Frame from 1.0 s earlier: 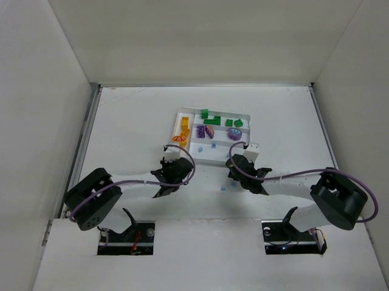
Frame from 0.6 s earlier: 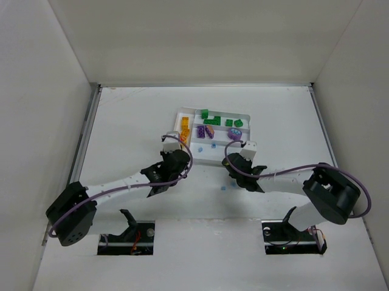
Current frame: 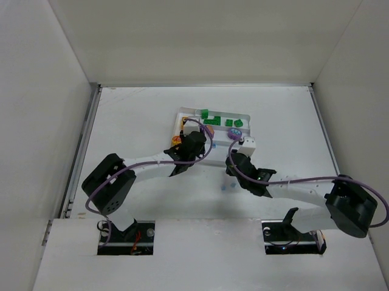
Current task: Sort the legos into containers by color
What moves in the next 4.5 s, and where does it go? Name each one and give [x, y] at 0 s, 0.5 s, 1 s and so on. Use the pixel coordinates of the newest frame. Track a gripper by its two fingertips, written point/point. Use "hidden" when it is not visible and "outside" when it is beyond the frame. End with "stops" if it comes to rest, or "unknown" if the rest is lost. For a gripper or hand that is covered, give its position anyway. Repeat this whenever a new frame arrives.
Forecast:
small light blue lego: [223, 189] hidden hidden hidden hidden hidden hidden [211, 156] stops
small light blue lego: [233, 184] hidden hidden hidden hidden hidden hidden hidden hidden [223, 151]
robot's left gripper: [193, 142]/[201, 142] [203, 165]/[211, 167] [218, 183]/[228, 187] [221, 184]/[230, 188] [221, 184]/[225, 186] [207, 160]/[211, 161] [202, 143]/[206, 143] [192, 141]/[203, 142] [165, 152]/[184, 149] [148, 158]/[168, 149]
robot's right gripper: [228, 161]/[231, 161] [220, 149]/[228, 150] [235, 159]/[242, 161] [237, 161]/[244, 163] [236, 167]/[244, 169] [232, 182]/[241, 183] [230, 184]/[236, 184] [229, 177]/[232, 177] [221, 147]/[231, 149] [243, 160]/[246, 161]

